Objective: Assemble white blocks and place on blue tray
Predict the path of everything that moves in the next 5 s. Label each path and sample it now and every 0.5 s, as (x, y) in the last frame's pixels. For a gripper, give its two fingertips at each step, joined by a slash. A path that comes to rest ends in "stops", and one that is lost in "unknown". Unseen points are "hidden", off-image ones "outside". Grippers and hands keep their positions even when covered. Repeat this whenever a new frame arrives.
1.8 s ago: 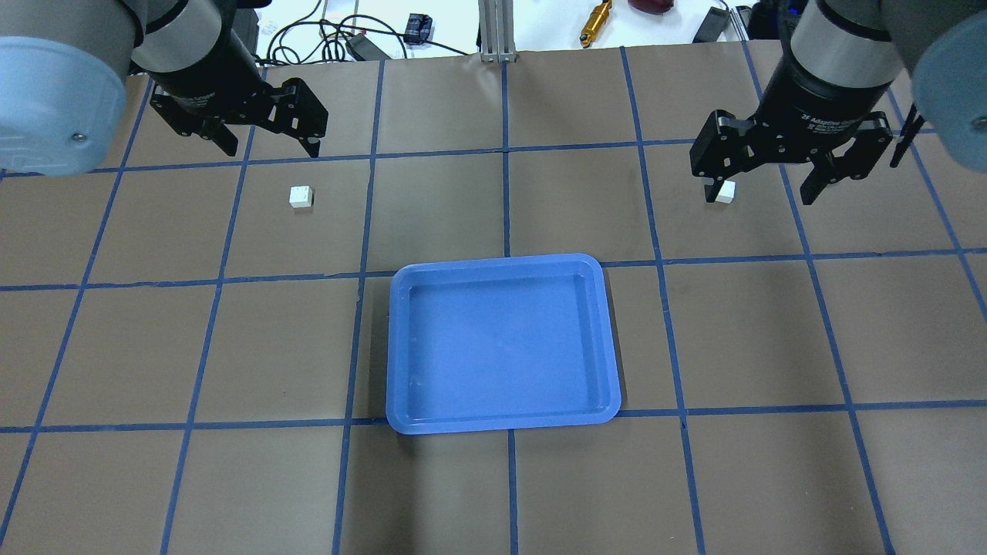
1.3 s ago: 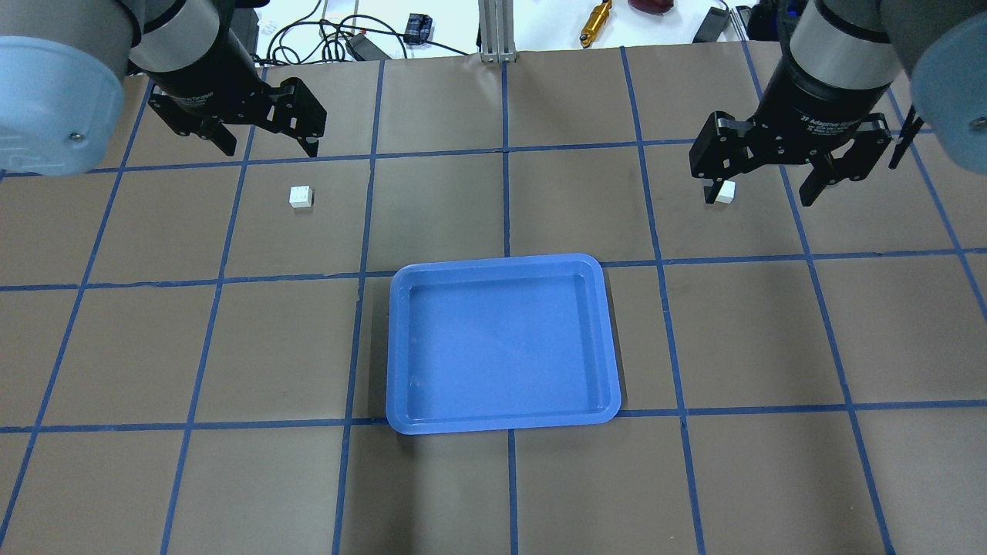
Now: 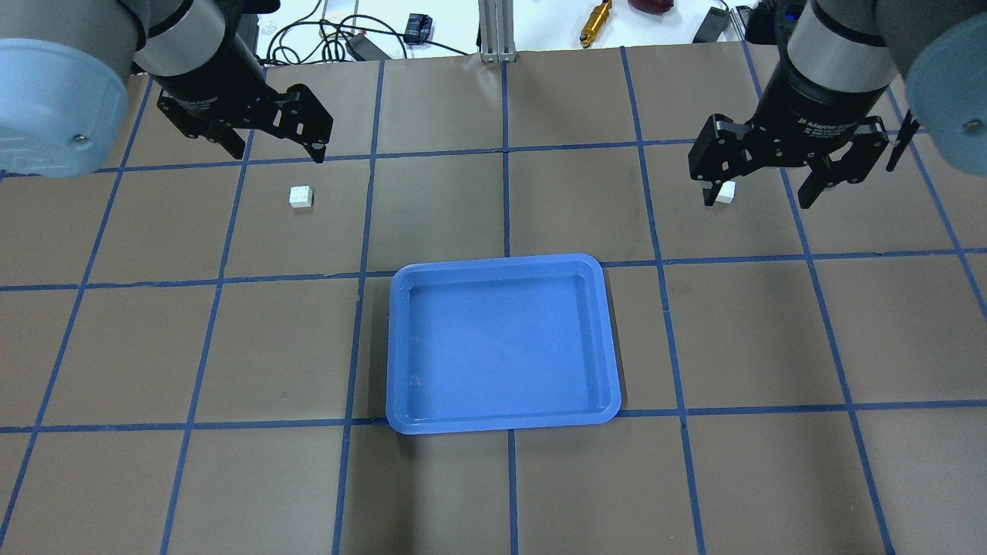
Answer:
robot's left gripper: (247, 153)/(319, 155) (249, 156)/(321, 159) (261, 156)/(323, 165) (265, 165)/(320, 168) (262, 172)/(306, 186) (272, 174)/(295, 206) (288, 171)/(291, 211) (297, 162)/(293, 204) (296, 167)/(291, 209) (296, 172)/(291, 213) (301, 183)/(296, 223)
robot's right gripper: (710, 199)/(798, 201) (710, 199)/(797, 201) (712, 199)/(799, 201) (715, 206)/(800, 198) (720, 208)/(798, 189) (755, 204)/(798, 162) (769, 195)/(787, 146) (756, 184)/(766, 135) (742, 179)/(754, 132) (735, 187)/(745, 143) (730, 196)/(739, 154)

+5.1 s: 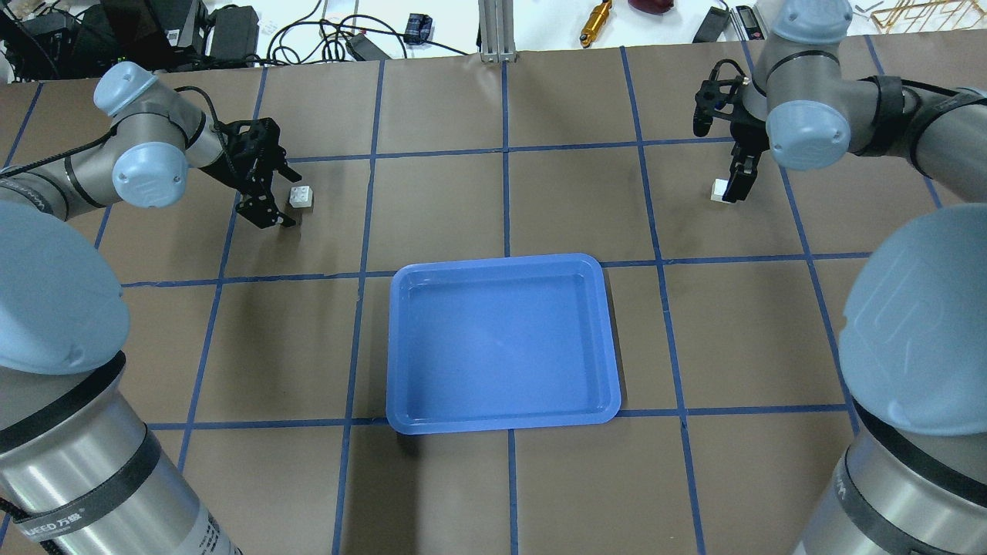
small white block: (301, 197) (301, 197) (300, 195) (299, 192) (311, 184) (345, 196) (377, 223) (382, 250) (375, 273) stops
small white block: (723, 191) (723, 191) (722, 190) (721, 189) (698, 181) (641, 192) (597, 219) (570, 251) (531, 300) (516, 317) (509, 325)
robot's left gripper: (301, 183)/(296, 224) (303, 189)/(298, 220) (304, 197)/(302, 216) (302, 192)/(300, 208) (311, 178)/(309, 195) (352, 187)/(350, 205) (383, 225)/(381, 245) (387, 261)/(384, 281) (375, 266)/(372, 286) stops
robot's right gripper: (730, 197)/(739, 156) (726, 210)/(733, 171) (724, 216)/(731, 180) (727, 207)/(730, 191) (708, 190)/(709, 174) (643, 197)/(643, 179) (598, 237)/(597, 219) (565, 279)/(564, 261) (538, 316)/(538, 297) (521, 331)/(521, 311) (514, 340)/(514, 321)

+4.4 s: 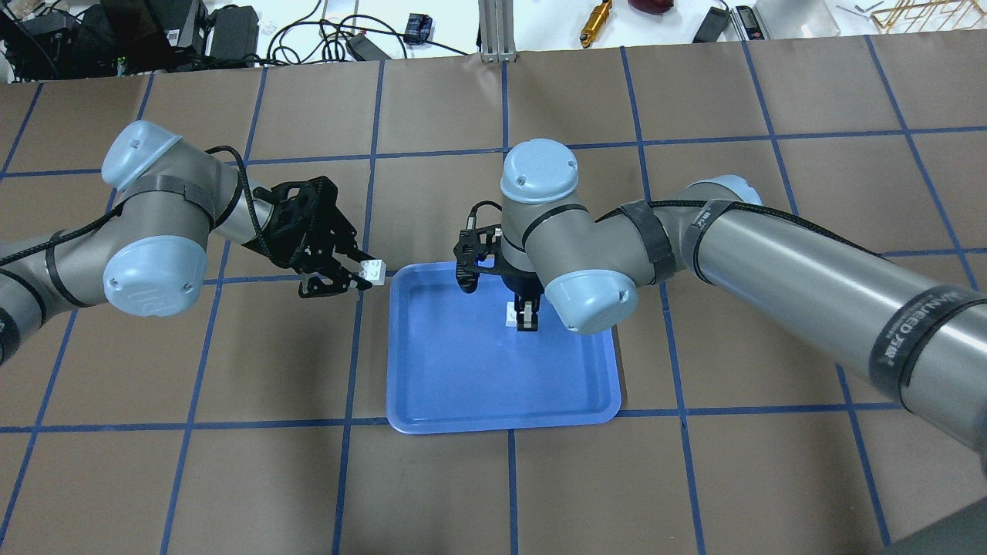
small white block: (372, 273) (372, 273) (372, 273) (372, 273) (374, 275) (379, 280) (425, 300) (445, 320) (460, 330) (472, 333) (477, 333)
small white block: (518, 315) (511, 323) (505, 331) (503, 338) stops
robot's left gripper: (374, 265)/(371, 286) (374, 265)/(371, 286) (374, 265)/(371, 286) (375, 266)/(372, 286) (376, 267)/(373, 288) (383, 275)/(380, 296) (428, 292)/(426, 312) (446, 313)/(444, 333) (460, 323)/(460, 343) (473, 324)/(474, 344) (476, 327)/(476, 347)
robot's right gripper: (526, 327)/(526, 307) (515, 338)/(515, 319) (511, 345)/(511, 326) (512, 350)/(512, 331) (511, 357)/(512, 319) (515, 340)/(517, 292) (552, 304)/(560, 256) (608, 275)/(635, 233) (658, 249)/(713, 227) (689, 233)/(757, 228) (701, 218)/(776, 225)

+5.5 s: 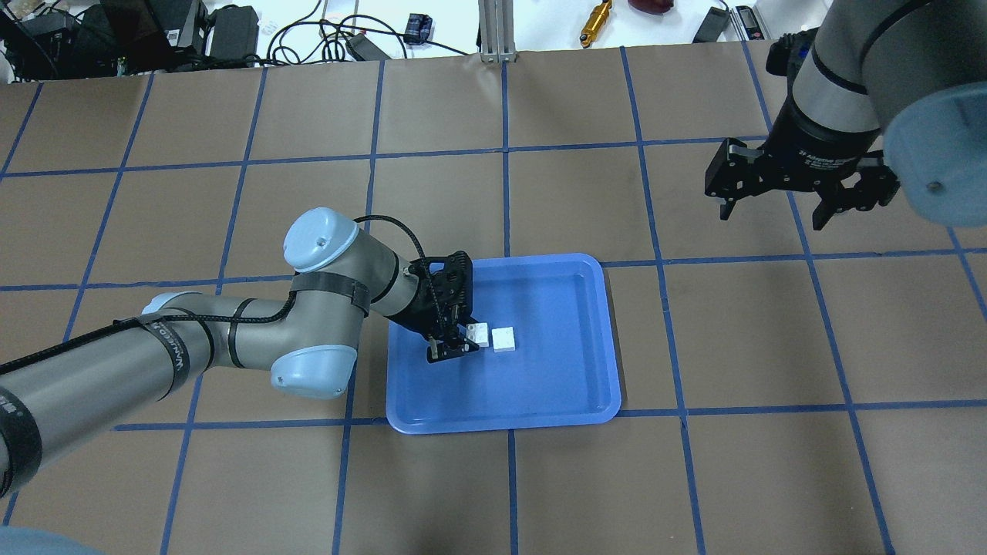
robot's left gripper: (477, 328)/(477, 348) (477, 329)/(477, 349) (478, 331)/(478, 350) (480, 333)/(480, 353) (482, 335)/(483, 356) (478, 317)/(479, 368) (475, 308)/(475, 359) (448, 261)/(450, 313) (358, 174)/(363, 225) (250, 166)/(283, 201) (232, 199)/(300, 206)
robot's right gripper: (726, 214)/(811, 223) (726, 217)/(813, 228) (727, 217)/(814, 228) (727, 218)/(815, 229) (727, 219)/(814, 230) (726, 219)/(814, 230) (728, 219)/(816, 230) (730, 220)/(819, 231) (733, 231)/(825, 243) (702, 239)/(793, 248) (696, 217)/(786, 225)

